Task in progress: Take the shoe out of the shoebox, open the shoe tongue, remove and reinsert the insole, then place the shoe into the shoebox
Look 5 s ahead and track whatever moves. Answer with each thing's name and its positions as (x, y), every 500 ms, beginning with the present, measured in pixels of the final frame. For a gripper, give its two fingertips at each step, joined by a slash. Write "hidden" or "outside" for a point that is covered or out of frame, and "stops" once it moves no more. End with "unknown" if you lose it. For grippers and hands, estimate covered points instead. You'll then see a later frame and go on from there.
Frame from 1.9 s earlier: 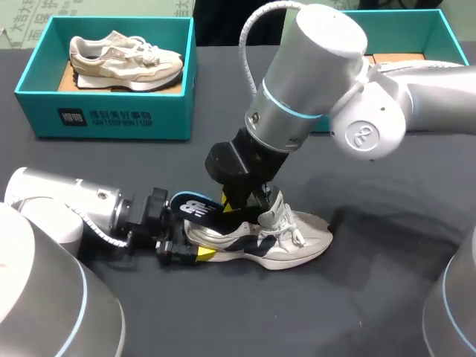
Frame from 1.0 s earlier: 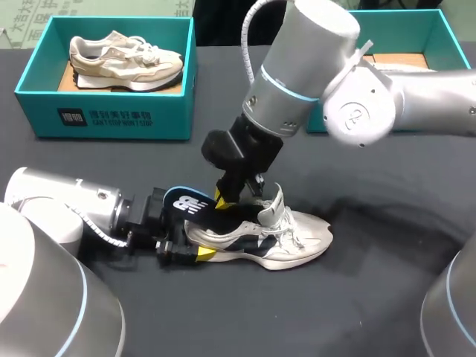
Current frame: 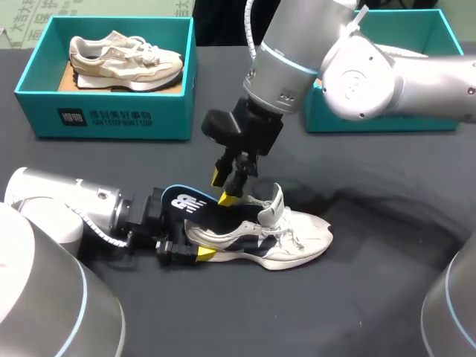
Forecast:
black and blue insole: (222, 216) (222, 216) (222, 216) (222, 216) (221, 215) (213, 202) (205, 187) (200, 173) (209, 166) (217, 147) (240, 144)
robot's right gripper: (222, 205)/(217, 188) (217, 207)/(210, 185) (212, 208)/(210, 197) (210, 213)/(208, 204) (208, 212)/(207, 211) (198, 200)/(197, 198) (198, 194)/(197, 192) (181, 163)/(180, 161) (191, 164)/(190, 163) (202, 136)/(201, 134) (216, 142)/(215, 140)

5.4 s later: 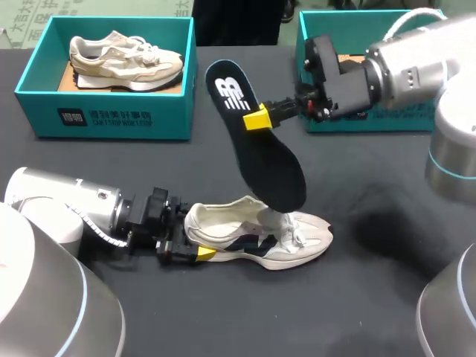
black and blue insole: (258, 141) (281, 139) (304, 138) (328, 138) (354, 144) (353, 144) (344, 145) (347, 119) (340, 114) (337, 115) (336, 115)
robot's left gripper: (218, 220)/(215, 250) (218, 220)/(215, 250) (218, 220)/(215, 250) (218, 220)/(215, 250) (219, 220)/(215, 250) (218, 220)/(215, 250) (218, 220)/(215, 250) (218, 220)/(215, 250) (218, 220)/(215, 250) (218, 219)/(215, 251) (208, 219)/(204, 252)
robot's right gripper: (244, 122)/(244, 121) (265, 129)/(265, 128) (295, 119)/(294, 118) (320, 111)/(320, 110) (349, 118)/(348, 117) (356, 120)/(355, 118) (341, 121)/(341, 120) (345, 88)/(344, 87) (337, 86)/(337, 85) stops

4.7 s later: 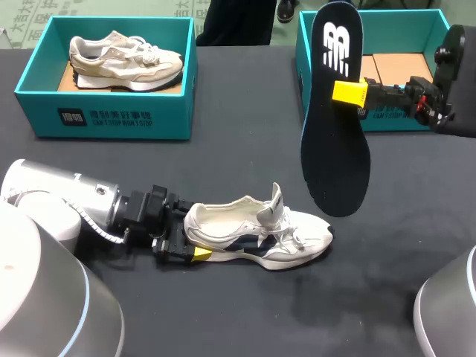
robot's left gripper: (215, 219)/(211, 251) (200, 217)/(197, 250) (193, 214)/(191, 248) (196, 210)/(193, 243) (198, 209)/(196, 243) (204, 205)/(203, 240) (221, 180)/(219, 216) (239, 182)/(237, 215) (242, 205)/(241, 224) (240, 218)/(240, 219) (243, 212)/(242, 213)

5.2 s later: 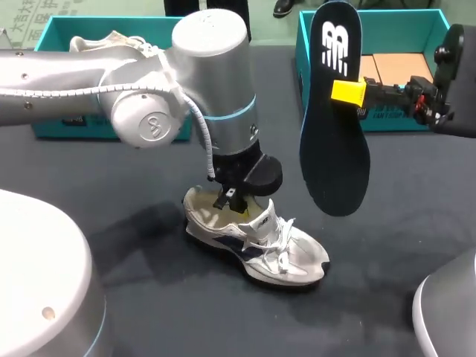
white sneaker with dark logo: (256, 240) (247, 241) (238, 242) (230, 243) (233, 246) (238, 245) stops
robot's left gripper: (245, 212)/(245, 214) (248, 211)/(246, 212) (245, 211)/(244, 211) (243, 215)/(241, 215) (245, 221)/(243, 221) (255, 219)/(248, 220) (280, 202)/(244, 208) (275, 166)/(237, 179) (251, 151)/(219, 170) (252, 128)/(229, 152) (253, 111)/(235, 144)

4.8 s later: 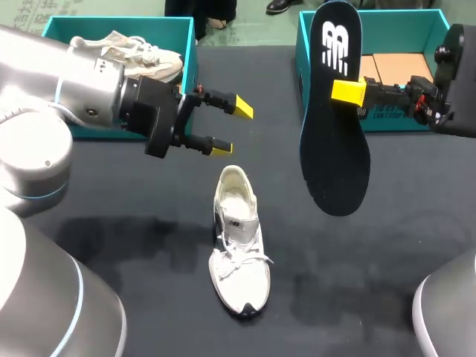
black and blue insole: (335, 115) (335, 115) (337, 119) (331, 125) (325, 113) (311, 101) (293, 102) (289, 103) (286, 105) (276, 98) (276, 98)
robot's left gripper: (252, 114)/(234, 146) (253, 109)/(236, 142) (263, 102)/(252, 137) (256, 84)/(249, 123) (256, 84)/(248, 122) (258, 85)/(250, 123) (266, 81)/(261, 117) (269, 80)/(264, 116) (275, 84)/(270, 114) (280, 89)/(277, 108) (277, 89)/(274, 104)
robot's right gripper: (333, 87)/(333, 86) (333, 87)/(333, 86) (335, 89)/(335, 89) (328, 94)/(328, 94) (326, 83)/(326, 84) (309, 67)/(309, 68) (291, 69)/(291, 71) (286, 70)/(287, 72) (284, 74)/(284, 77) (271, 67)/(272, 70) (271, 67)/(271, 70)

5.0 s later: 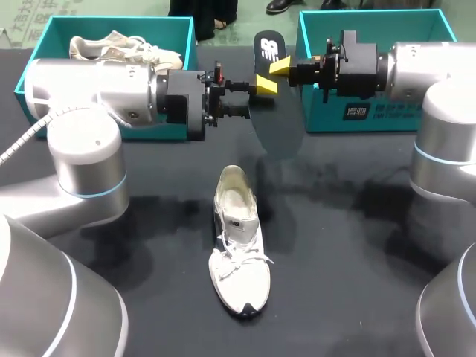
black and blue insole: (276, 98) (274, 97) (274, 96) (257, 98) (231, 104) (223, 111) (228, 104) (231, 103) (234, 105) (237, 106) (234, 111)
robot's left gripper: (277, 89)/(274, 104) (278, 92)/(276, 101) (278, 95)/(278, 97) (263, 97)/(263, 99) (236, 103)/(236, 105) (224, 106)/(224, 108) (237, 104)/(237, 107) (238, 106)/(237, 108) (240, 104)/(240, 106) (240, 102)/(239, 103) (237, 100)/(236, 100)
robot's right gripper: (271, 67)/(271, 70) (270, 67)/(271, 70) (270, 66)/(271, 71) (281, 57)/(281, 86) (300, 63)/(297, 95) stops

